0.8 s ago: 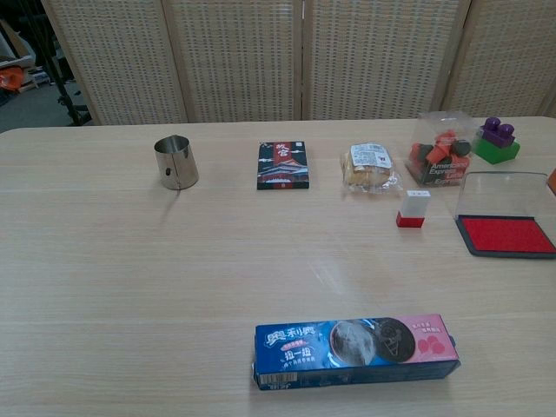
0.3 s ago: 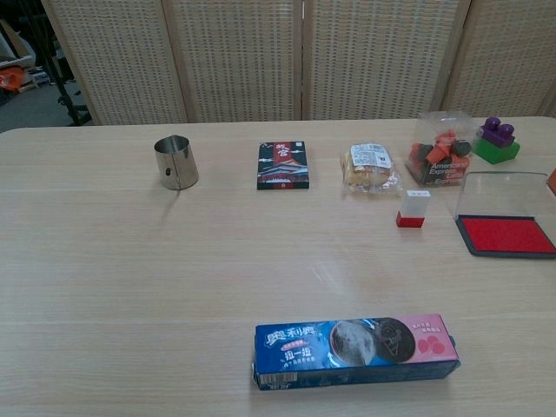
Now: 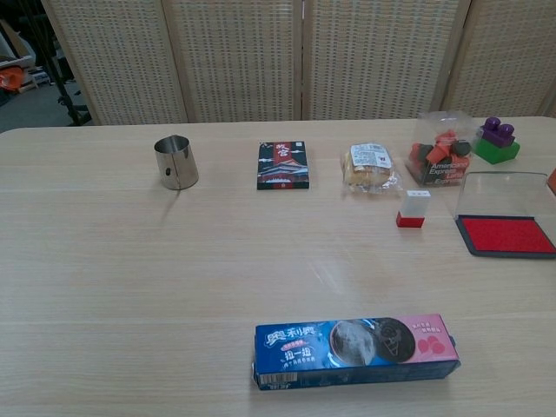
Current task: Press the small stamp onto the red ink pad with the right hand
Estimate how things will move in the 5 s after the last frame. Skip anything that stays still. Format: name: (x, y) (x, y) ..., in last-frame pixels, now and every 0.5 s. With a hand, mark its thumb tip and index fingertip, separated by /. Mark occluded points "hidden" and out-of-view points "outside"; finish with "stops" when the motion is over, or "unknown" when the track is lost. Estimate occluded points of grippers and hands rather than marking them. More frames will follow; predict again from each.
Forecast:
small white and red stamp: (413, 209) (413, 209) (413, 209) (413, 209) (413, 209) (413, 209) (413, 209) (412, 209) (413, 198) (449, 185) (499, 209)
grey five-fingered robot hand: outside outside (493, 167)/(439, 76) (420, 180)/(400, 155) (404, 192)/(390, 171) (410, 199)/(399, 181) (415, 199)/(408, 186) (419, 199)/(415, 191) (422, 191)/(417, 181) (461, 176)/(455, 165) (512, 200)/(506, 189)

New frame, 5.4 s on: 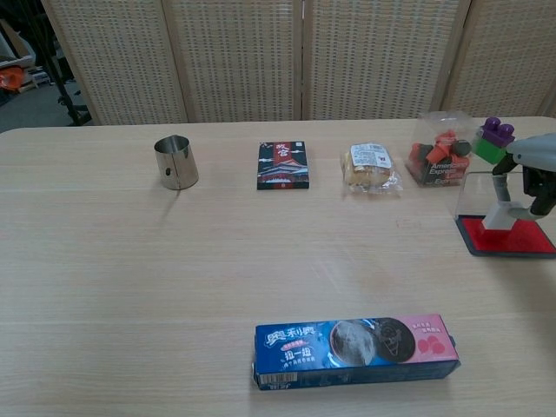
small white and red stamp: (499, 221) (501, 224) (502, 226) (501, 226) (498, 224) (464, 190) (422, 212) (420, 221) (422, 228) (421, 229) (419, 224)
grey five-fingered robot hand: (511, 212)/(505, 202) (512, 215)/(507, 205) (513, 218)/(507, 207) (511, 221)/(505, 208) (506, 221)/(499, 205) (475, 185)/(468, 169) (430, 208)/(424, 194) (428, 217)/(422, 202) (430, 224)/(425, 209) (436, 235)/(434, 217) (433, 222)/(431, 199)

